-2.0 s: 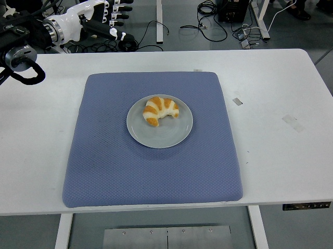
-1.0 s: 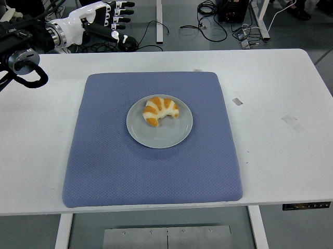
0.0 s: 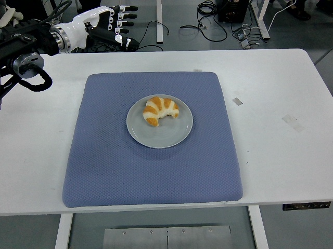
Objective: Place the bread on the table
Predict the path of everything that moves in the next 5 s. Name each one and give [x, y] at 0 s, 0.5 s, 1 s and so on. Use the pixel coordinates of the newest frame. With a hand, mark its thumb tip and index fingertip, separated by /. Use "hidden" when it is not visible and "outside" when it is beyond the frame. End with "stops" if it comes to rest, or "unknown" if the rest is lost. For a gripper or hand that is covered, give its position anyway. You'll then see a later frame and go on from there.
striped croissant bread: [160, 110] [160, 110] [160, 110] [160, 110] [160, 110] [160, 110] [160, 110] [160, 110] [160, 111] [159, 113] [157, 116]
white and black robot hand: [139, 44]/[138, 8] [150, 48]/[150, 11] [160, 66]/[167, 26] [161, 81]/[172, 42] [160, 97]/[174, 60] [161, 108]/[176, 73] [161, 116]/[176, 84] [160, 119]/[175, 89] [160, 121]/[174, 95] [159, 120]/[172, 99] [158, 115]/[169, 102]

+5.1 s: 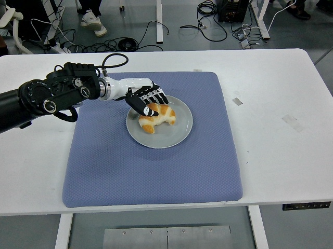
striped croissant bread: [157, 117] [152, 109] [144, 113] [145, 114] [145, 115] [145, 116] [145, 116] [145, 116] [145, 120] stops
white and black robot hand: [158, 114]/[168, 103] [157, 104]/[165, 96] [151, 95]/[162, 87] [149, 95]/[157, 85] [149, 100]/[158, 88] [152, 111]/[162, 96] [152, 116]/[165, 94] [153, 120]/[166, 97] [153, 113]/[162, 104] [154, 115]/[163, 105] [150, 125]/[164, 100]

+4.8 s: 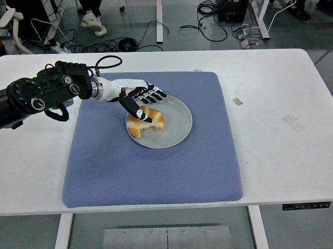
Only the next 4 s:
striped croissant bread: [145, 121] [144, 119] [144, 121] [128, 102] [109, 97] [101, 101] [105, 102] stops
white and black robot hand: [152, 122]/[166, 96] [146, 128]/[162, 104] [149, 119]/[158, 110] [134, 99]/[142, 90] [115, 93]/[123, 84] [105, 96]/[113, 84] [104, 99]/[113, 75] [102, 85]/[106, 54] [100, 62]/[97, 30]

